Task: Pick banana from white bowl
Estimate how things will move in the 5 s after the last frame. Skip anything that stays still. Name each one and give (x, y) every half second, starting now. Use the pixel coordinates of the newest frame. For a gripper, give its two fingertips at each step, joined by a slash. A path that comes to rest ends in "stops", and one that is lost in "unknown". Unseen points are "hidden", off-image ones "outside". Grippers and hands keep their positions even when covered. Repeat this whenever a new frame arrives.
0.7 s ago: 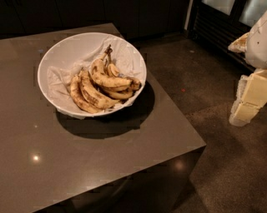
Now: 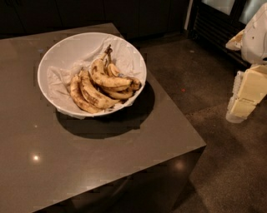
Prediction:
robot gripper: (234, 121)/(227, 46) (220, 111)/(213, 41) (205, 102)/(199, 36) (187, 97)/(188, 35) (176, 97)/(184, 36) (155, 82)/(166, 24) (124, 67)/(144, 16) (101, 61)/(129, 17) (103, 74)/(135, 32) (102, 76)/(134, 34) (96, 82)/(129, 39)

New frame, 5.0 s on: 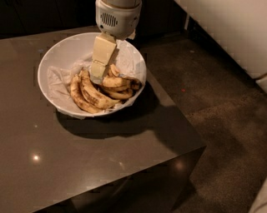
robot gripper: (96, 82)/(129, 39) (93, 85)/(125, 43) (94, 86)/(123, 48) (96, 85)/(121, 54) (99, 85)/(119, 60) (99, 86)/(119, 61) (97, 88)/(117, 63) (96, 90)/(115, 66) (98, 91)/(112, 73) (102, 89)/(110, 78) (104, 87)/(111, 76)

